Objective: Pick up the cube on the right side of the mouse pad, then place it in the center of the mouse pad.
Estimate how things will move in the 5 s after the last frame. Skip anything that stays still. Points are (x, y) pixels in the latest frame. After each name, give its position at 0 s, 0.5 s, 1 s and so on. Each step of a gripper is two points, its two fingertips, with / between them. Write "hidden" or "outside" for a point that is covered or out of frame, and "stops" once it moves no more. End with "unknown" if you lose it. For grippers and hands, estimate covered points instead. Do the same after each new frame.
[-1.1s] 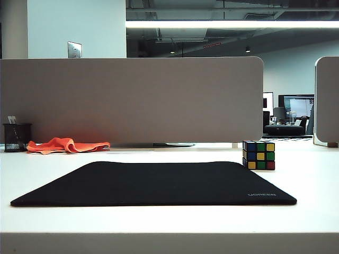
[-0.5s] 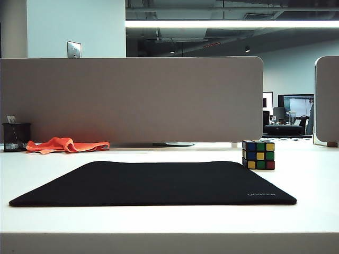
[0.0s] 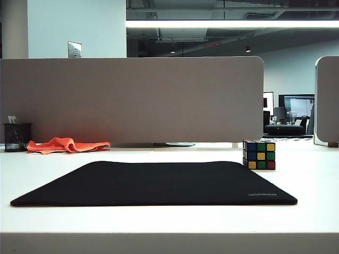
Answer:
Rubik's cube: (258, 155) (258, 155) (258, 155) (258, 155) (258, 155) (258, 155) (258, 155) (258, 155) (245, 104) (194, 86) (163, 118)
robot's left gripper: outside outside (23, 7)/(24, 7) outside (26, 3)/outside (22, 15)/(43, 2) (22, 16)/(43, 3) stops
robot's right gripper: outside outside outside (266, 31)/(304, 41) (244, 89)/(280, 95) (243, 126)/(278, 126) (244, 148)/(280, 149) (247, 148)/(272, 149) (242, 100)/(266, 101) (186, 66)/(210, 72) (146, 130)/(171, 131)

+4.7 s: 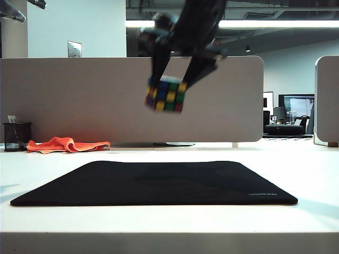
Rubik's cube: (166, 94) (162, 134) (159, 159) stops
robot's left gripper: (21, 18)/(42, 5) (21, 18)/(42, 5) (23, 17)/(40, 6) (25, 9)/(26, 8) outside outside outside outside outside outside outside
robot's right gripper: (156, 89)/(181, 92) (144, 146)/(170, 145) (173, 80)/(181, 80) outside outside outside outside outside outside outside outside

